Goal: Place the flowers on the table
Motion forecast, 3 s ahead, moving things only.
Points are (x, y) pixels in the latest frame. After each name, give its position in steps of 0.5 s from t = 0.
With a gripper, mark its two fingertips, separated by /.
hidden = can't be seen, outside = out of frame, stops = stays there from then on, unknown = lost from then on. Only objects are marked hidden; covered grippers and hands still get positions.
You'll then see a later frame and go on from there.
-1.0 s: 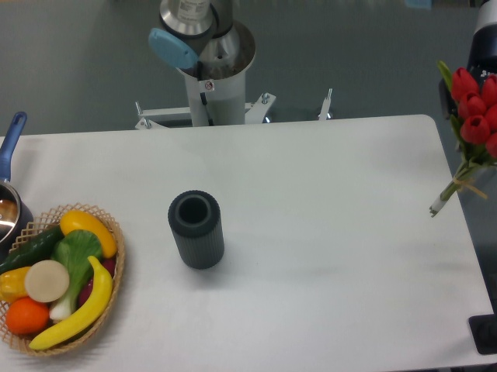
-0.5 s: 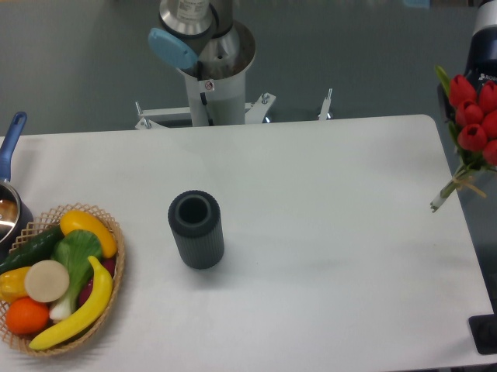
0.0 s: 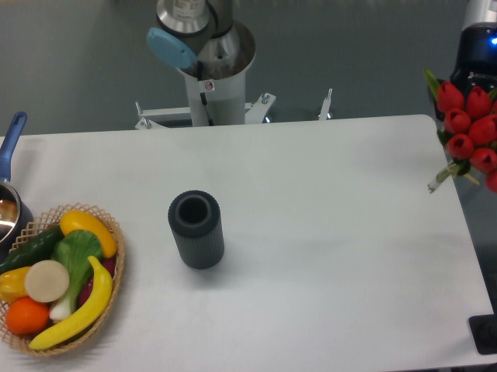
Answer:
red tulip bouquet: (468, 139) (433, 162) (384, 186) (356, 214) (335, 243) (320, 263) (320, 263)
gripper: (487, 152)/(453, 148) (444, 161)/(413, 159) (404, 175)/(376, 172) (378, 198)/(353, 191) (363, 216)/(340, 207) (389, 221)/(343, 208) (432, 204)/(383, 188)

